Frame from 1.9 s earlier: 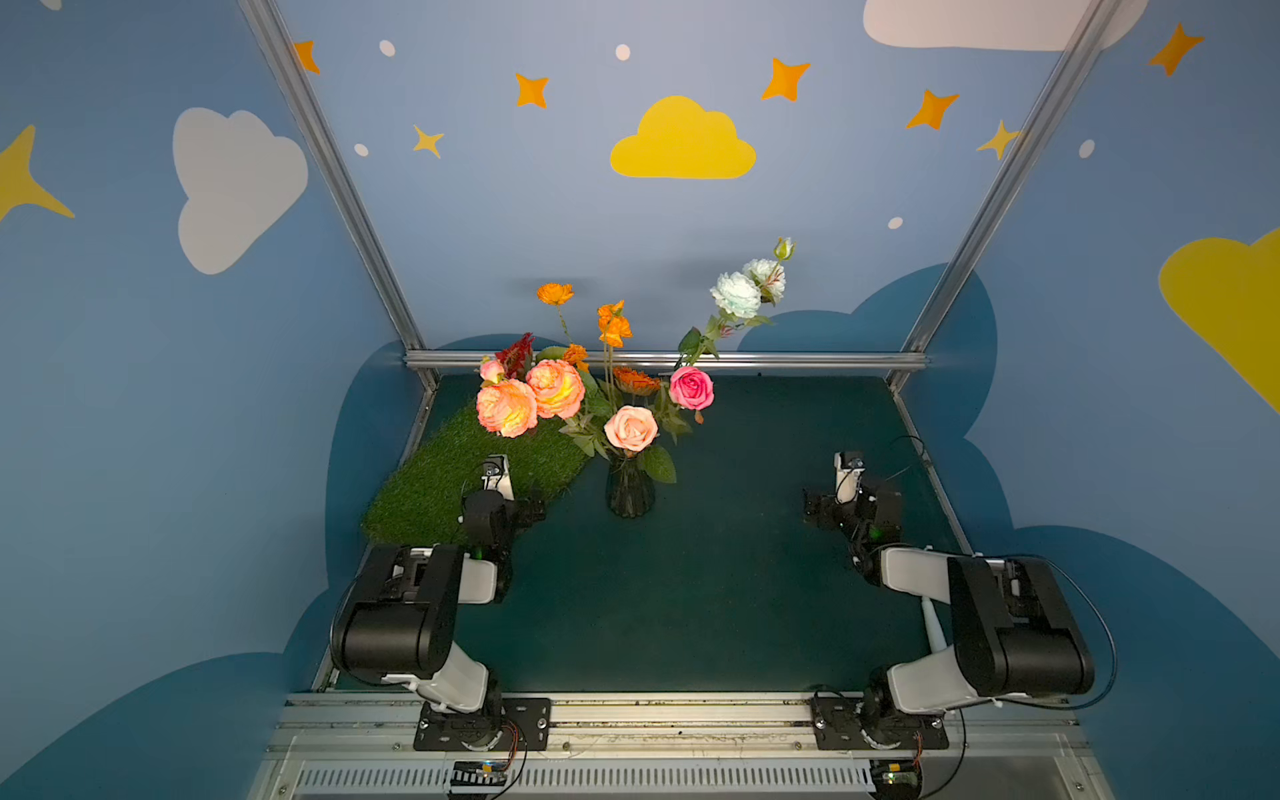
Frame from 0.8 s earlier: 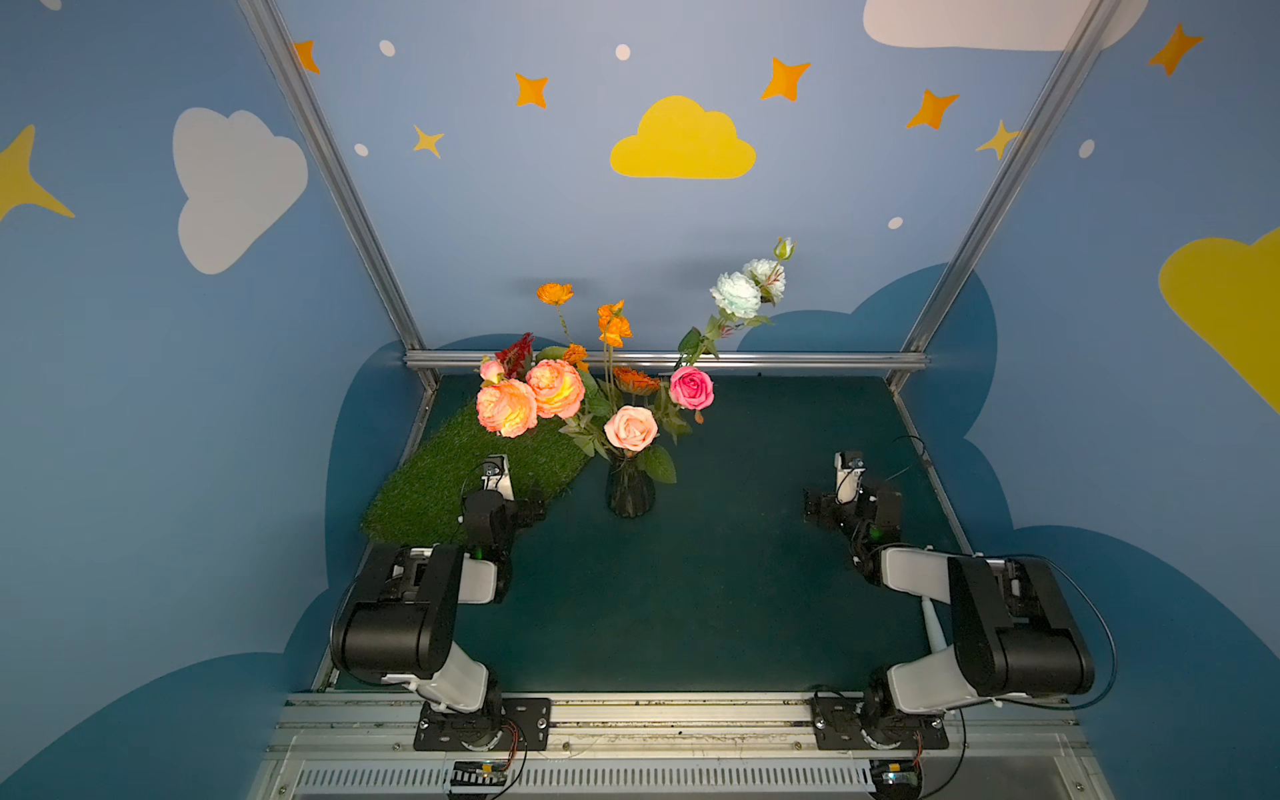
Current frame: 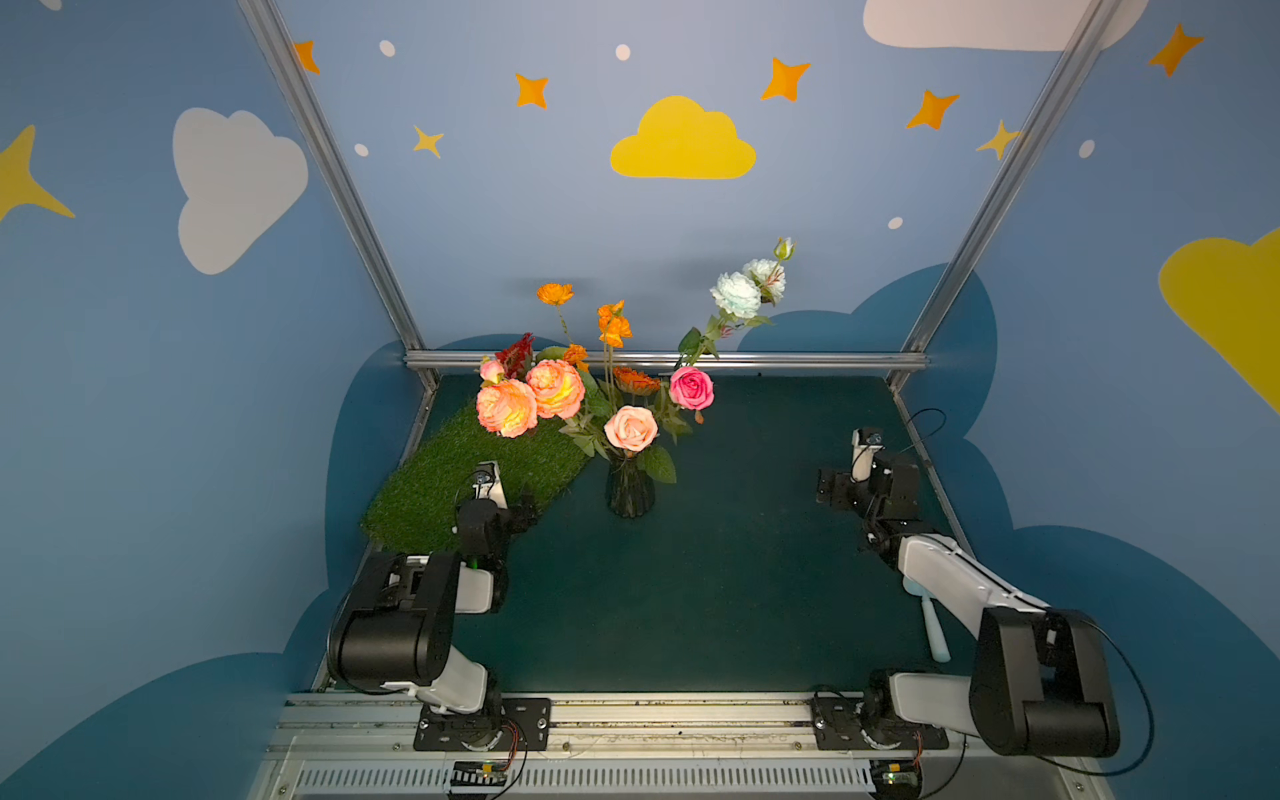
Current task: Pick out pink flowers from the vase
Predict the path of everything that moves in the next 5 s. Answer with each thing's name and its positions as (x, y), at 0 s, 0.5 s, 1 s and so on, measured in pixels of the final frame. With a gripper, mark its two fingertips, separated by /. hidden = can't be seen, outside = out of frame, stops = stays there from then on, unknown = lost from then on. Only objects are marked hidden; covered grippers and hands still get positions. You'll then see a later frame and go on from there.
left gripper: (534, 504)/(534, 512) (544, 496)/(544, 504) (530, 494)/(540, 502) (536, 500)/(558, 508) (553, 488)/(587, 496) (565, 468)/(601, 478) (570, 453)/(604, 463) (574, 440)/(602, 450) (580, 432)/(598, 441) (586, 426)/(599, 433) (592, 420)/(600, 425)
right gripper: (820, 484)/(820, 474) (800, 480)/(804, 470) (772, 480)/(790, 472) (747, 504)/(777, 490) (715, 531)/(752, 502) (701, 549)/(732, 512) stops

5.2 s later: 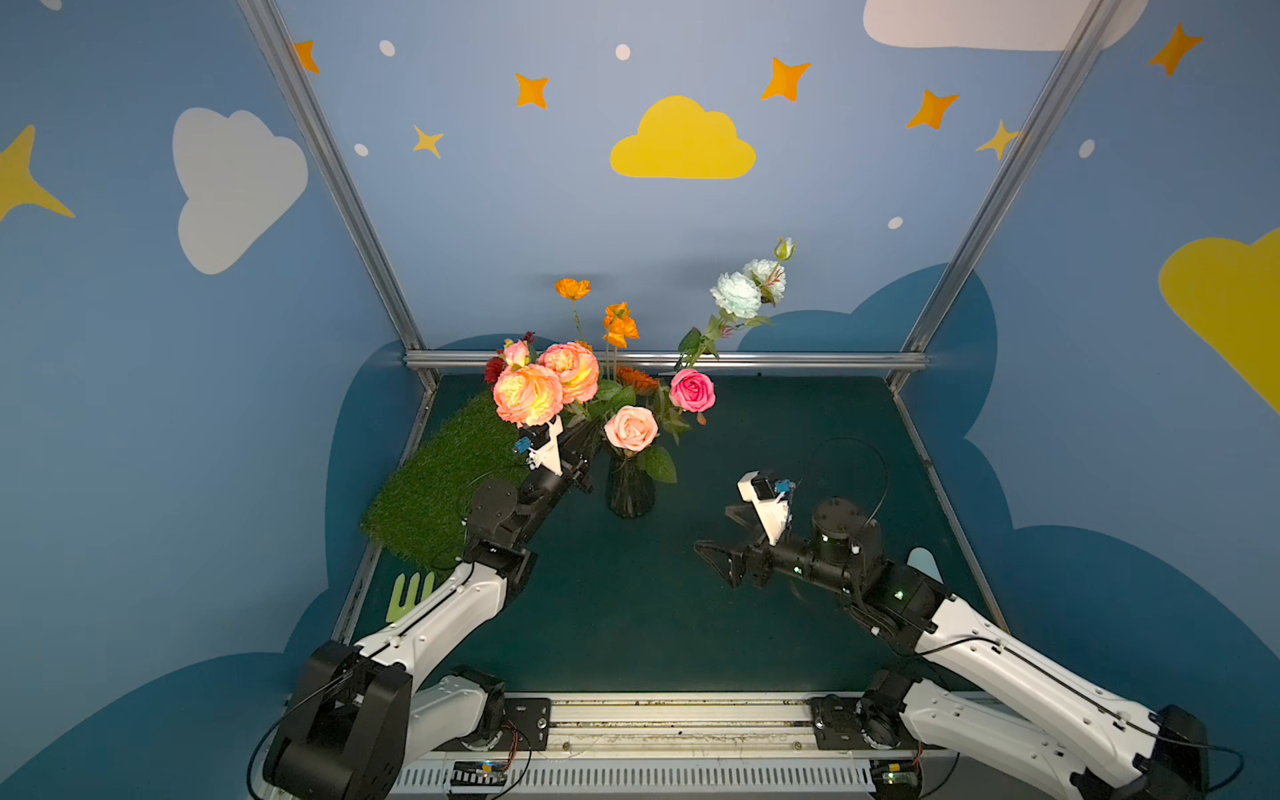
peach-pink peony stem: (566, 394) (570, 384) (572, 365) (574, 346) (572, 332) (564, 322) (510, 329) (439, 336) (451, 340) (517, 356) (582, 364)
left gripper: (594, 418)/(600, 422) (594, 410)/(600, 414) (591, 395)/(597, 399) (591, 380)/(597, 384) (588, 369)/(594, 373) (583, 360)/(589, 364) (552, 361)/(558, 365) (511, 366)/(517, 370) (516, 395)/(521, 400) (558, 424)/(562, 430) (612, 438)/(615, 444)

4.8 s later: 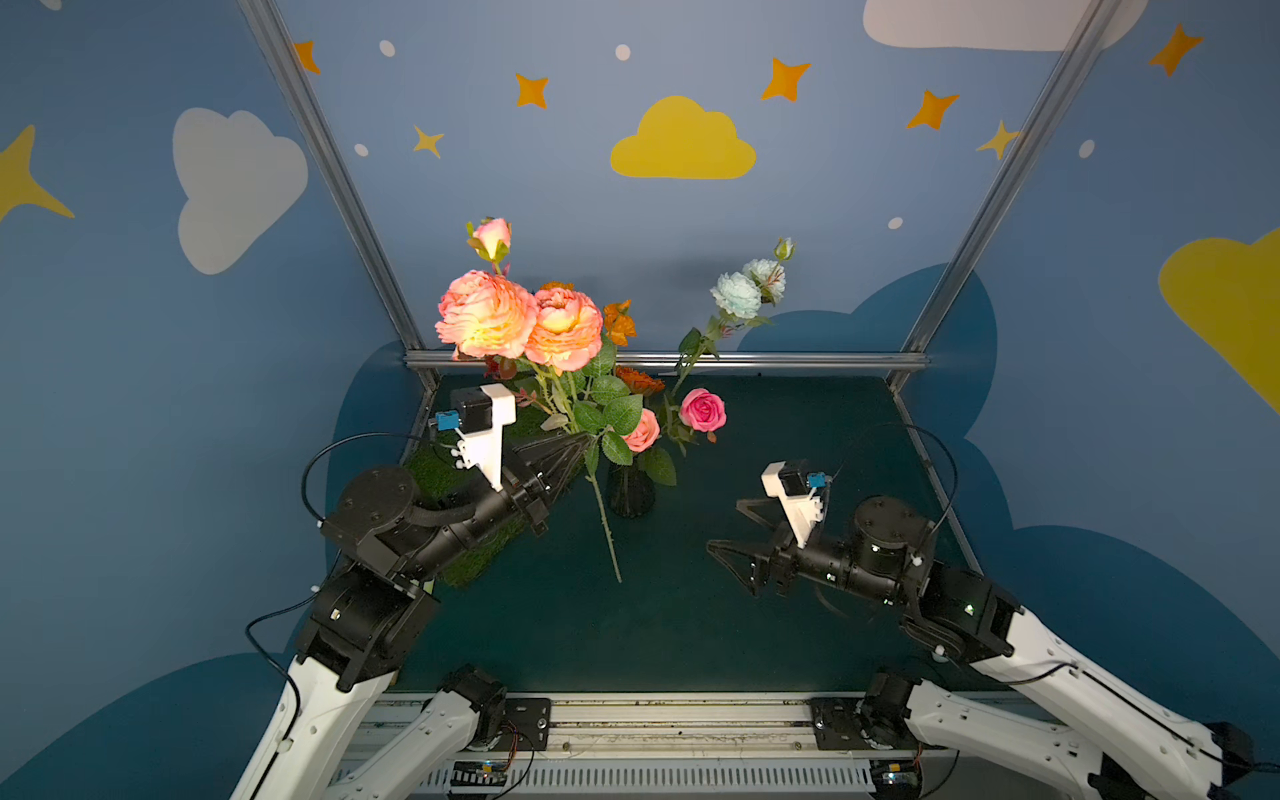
peach-pink peony stem: (552, 360) (621, 371) (665, 384) (687, 390) (688, 390) (689, 389) (700, 383) (727, 385) (794, 380) (836, 371) (834, 377)
left gripper: (586, 434)/(590, 440) (644, 445)/(646, 451) (674, 459)/(676, 465) (689, 466)/(691, 472) (690, 466)/(692, 472) (690, 463)/(693, 473) (677, 454)/(691, 485) (667, 458)/(696, 503) (633, 468)/(674, 518) (597, 472)/(644, 519) (562, 470)/(594, 490)
right gripper: (706, 546)/(734, 504) (680, 545)/(693, 518) (670, 540)/(680, 517) (669, 532)/(675, 517) (672, 521)/(676, 514) (672, 512)/(676, 506) (677, 512)/(681, 506) (710, 511)/(714, 505) (770, 504)/(775, 498) (817, 490)/(824, 485) (828, 475)/(836, 471)

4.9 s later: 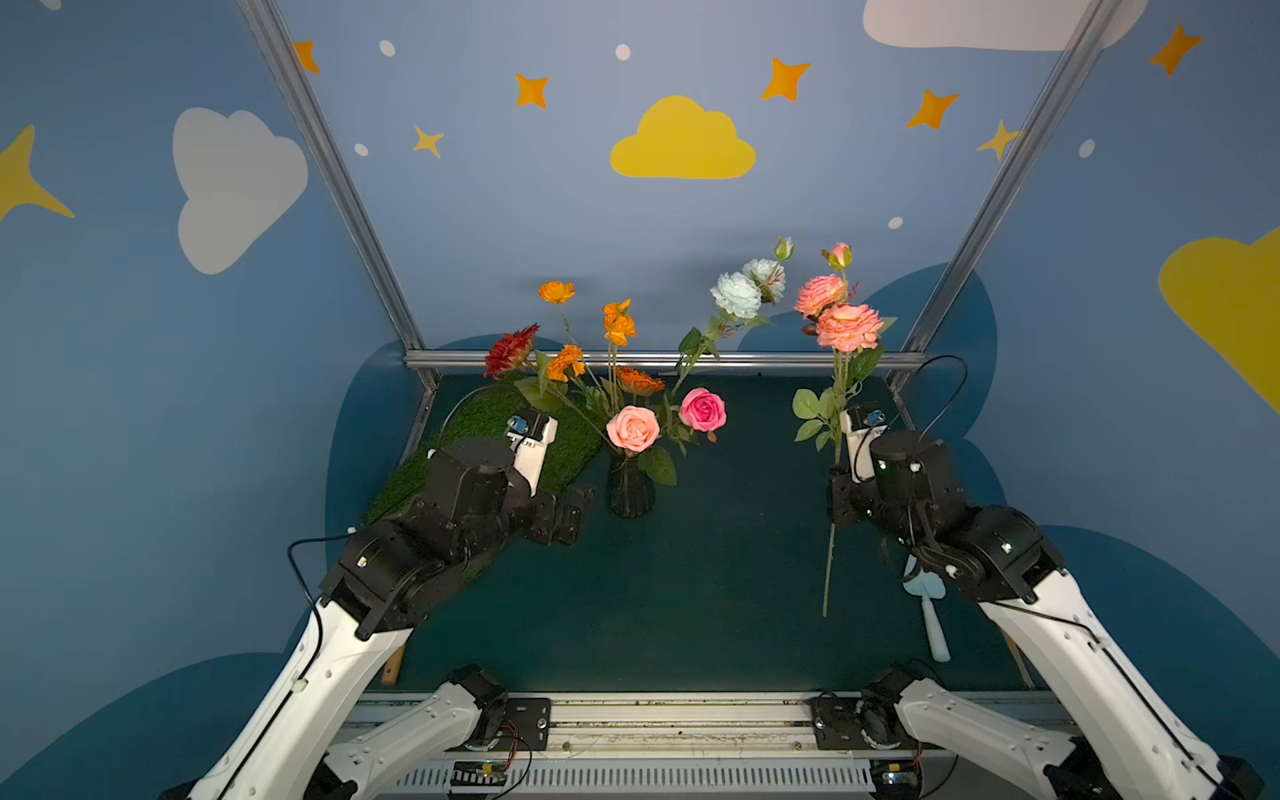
peach-pink peony stem: (836, 374) (819, 397) (799, 418) (789, 438) (788, 447) stops
left gripper: (562, 470)/(594, 490) (562, 470)/(594, 489) (559, 473)/(593, 489) (558, 474)/(594, 492) (558, 477)/(596, 495) (560, 478)/(598, 496) (563, 480)/(603, 501) (570, 485)/(606, 505) (595, 470)/(626, 488) (614, 454)/(641, 470) (623, 445)/(648, 461)
right gripper: (830, 476)/(838, 472) (818, 471)/(826, 467) (804, 464)/(813, 461) (795, 478)/(805, 476) (792, 487)/(804, 485) (789, 488)/(812, 483) (786, 480)/(811, 469) (764, 484)/(791, 468) (744, 516)/(771, 488) (730, 531)/(757, 498) (728, 530)/(756, 498)

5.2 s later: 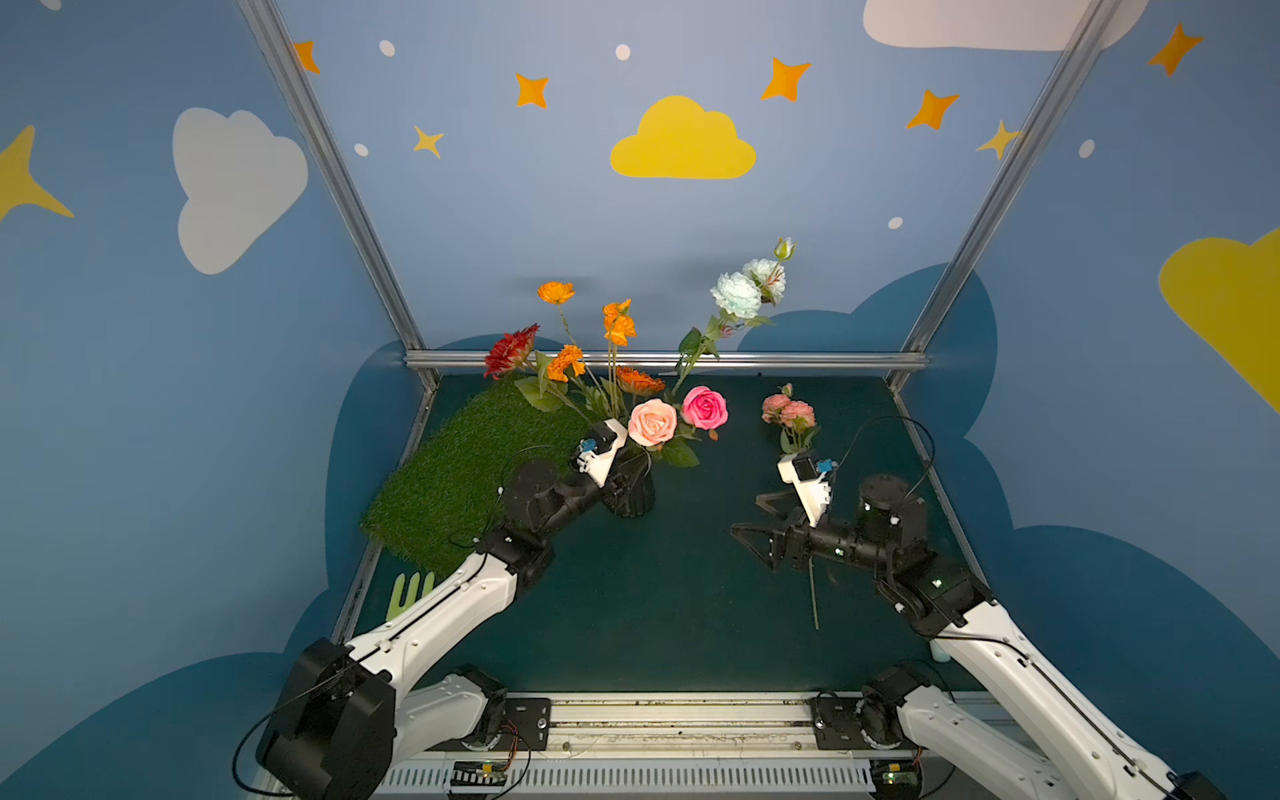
pale pink rose: (652, 440) (650, 440) (633, 427) (616, 410) (600, 394) (559, 368) (523, 357) (556, 377) (580, 410) (590, 408) (592, 406)
left gripper: (626, 442)/(650, 458) (639, 443)/(646, 451) (629, 434)/(635, 440) (618, 420)/(624, 426) (604, 407)/(610, 413) (571, 390)/(577, 396) (552, 391)/(558, 397) (584, 420)/(588, 426) (606, 452)/(608, 458) (616, 454)/(618, 460) (618, 452)/(620, 460)
right gripper: (728, 530)/(756, 498) (728, 530)/(755, 498) (726, 529)/(752, 498) (726, 529)/(753, 497) (727, 525)/(755, 493) (728, 520)/(756, 482) (712, 532)/(736, 484) (673, 535)/(690, 484) (626, 502)/(640, 468) (618, 488)/(626, 466) (612, 482)/(616, 474)

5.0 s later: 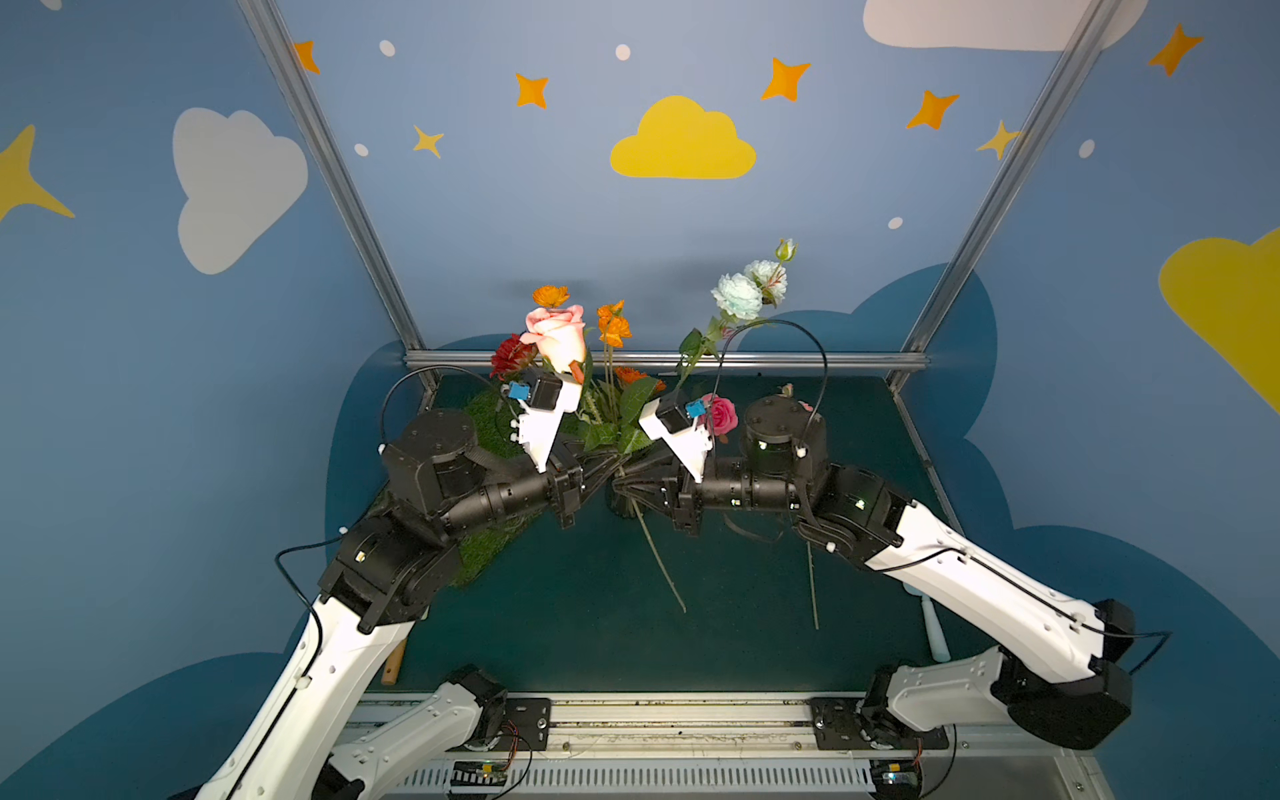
pale pink rose: (592, 406) (600, 402) (678, 384) (754, 374) (824, 374) (846, 410) (830, 432) (818, 447) (813, 455) (808, 462) (804, 464)
left gripper: (618, 452)/(620, 460) (620, 444)/(642, 468) (588, 438)/(636, 492) (610, 460)/(650, 522) (626, 468)/(662, 528) (632, 476)/(664, 522) (634, 482)/(664, 526) (627, 489)/(659, 531) stops
right gripper: (612, 482)/(616, 474) (626, 478)/(628, 470) (682, 462)/(686, 454) (750, 452)/(754, 444) (822, 444)/(828, 438) (840, 468)/(848, 462) (830, 472)/(838, 466) (820, 475)/(828, 471) (813, 483)/(823, 479) (808, 492)/(820, 488) (804, 494)/(820, 488)

